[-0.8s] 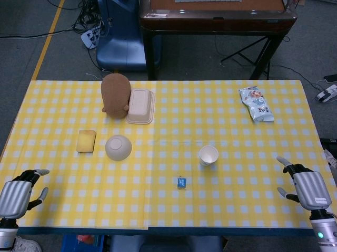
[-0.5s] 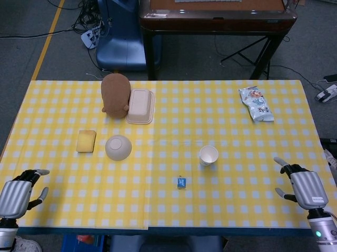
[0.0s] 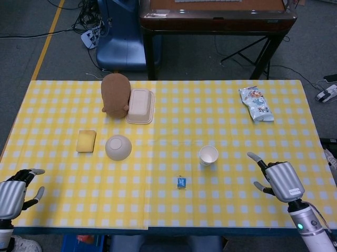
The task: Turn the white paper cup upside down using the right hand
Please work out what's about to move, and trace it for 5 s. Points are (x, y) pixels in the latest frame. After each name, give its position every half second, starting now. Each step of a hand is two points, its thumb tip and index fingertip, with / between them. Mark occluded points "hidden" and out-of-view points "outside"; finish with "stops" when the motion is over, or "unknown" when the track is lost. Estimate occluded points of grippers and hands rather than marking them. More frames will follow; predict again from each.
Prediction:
white paper cup: (209, 156) (209, 156) (209, 156) (209, 156) (208, 157) (207, 157) (206, 162) (206, 165) (210, 157) (206, 153) (202, 151)
right robot hand: (254, 183)/(248, 153) (237, 173)/(227, 145) (223, 168)/(211, 141) (214, 167)/(202, 143) (210, 166)/(200, 146) (210, 166)/(205, 155) (208, 167)/(210, 156) (210, 171)/(207, 155) (215, 171)/(211, 139) (222, 169)/(211, 146) (208, 163)/(196, 146)

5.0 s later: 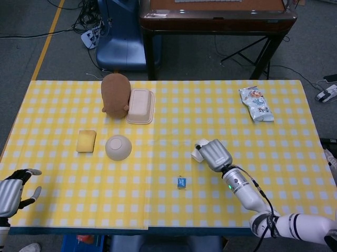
white paper cup: (202, 151) (202, 151) (203, 152) (197, 155) (189, 162) (184, 173) (182, 181) stops
right robot hand: (208, 163)/(196, 146) (202, 161)/(191, 146) (202, 161)/(191, 150) (199, 164)/(189, 150) (191, 171)/(184, 155) (187, 181)/(182, 165) (187, 187)/(182, 171) (185, 189)/(179, 172) (186, 190)/(178, 166) (205, 188)/(197, 167) (217, 186)/(212, 171)

